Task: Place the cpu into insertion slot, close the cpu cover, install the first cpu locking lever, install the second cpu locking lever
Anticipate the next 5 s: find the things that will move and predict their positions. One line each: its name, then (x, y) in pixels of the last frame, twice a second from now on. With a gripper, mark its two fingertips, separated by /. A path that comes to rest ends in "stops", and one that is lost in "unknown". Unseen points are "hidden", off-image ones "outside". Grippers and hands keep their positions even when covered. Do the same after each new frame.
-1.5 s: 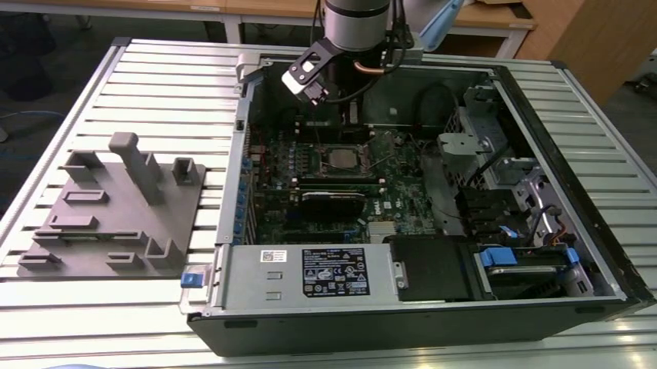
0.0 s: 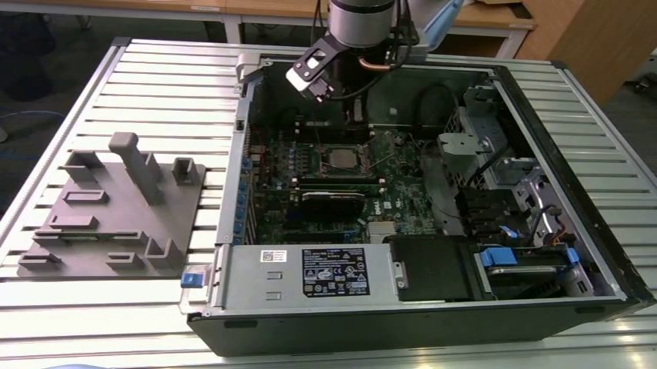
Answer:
gripper: (350, 138)/(350, 138) (355, 138)/(355, 138) (361, 138)/(361, 138) (367, 138)/(367, 138) (373, 138)/(372, 138) (378, 139)/(378, 138) (381, 139)/(380, 138) (381, 139)/(381, 138) (384, 139)/(383, 139) stops

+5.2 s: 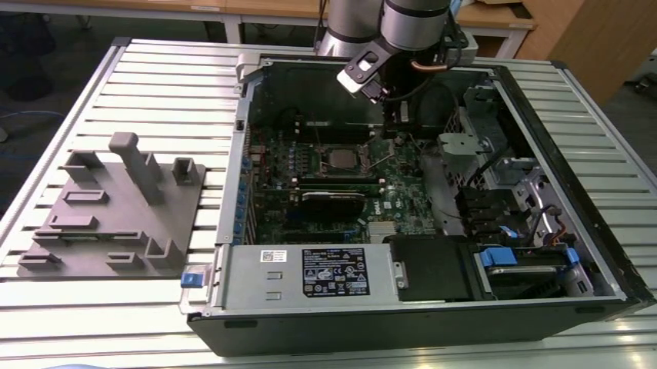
gripper: (388, 139)/(388, 139) (388, 139)/(388, 138) (388, 139)/(388, 138) (391, 139)/(391, 138) (395, 139)/(395, 138) (399, 139)/(399, 139) (403, 139)/(403, 139) stops

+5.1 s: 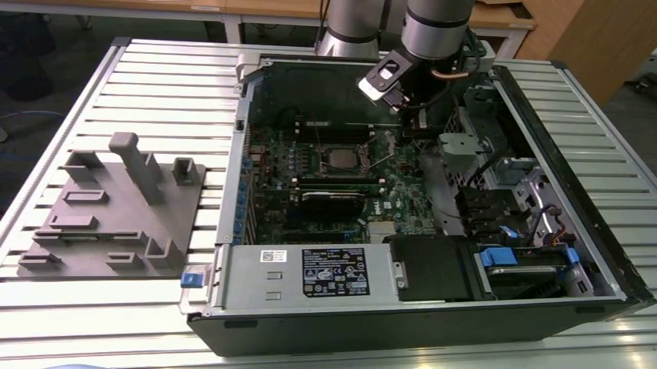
gripper: (403, 144)/(403, 144) (403, 144)/(403, 144) (403, 145)/(403, 145) (403, 146)/(403, 145) (402, 147)/(402, 147) (402, 148)/(402, 148) (402, 149)/(402, 148) (401, 149)/(401, 149) (400, 149)/(400, 149) (395, 149)/(395, 149) (387, 149)/(387, 148)

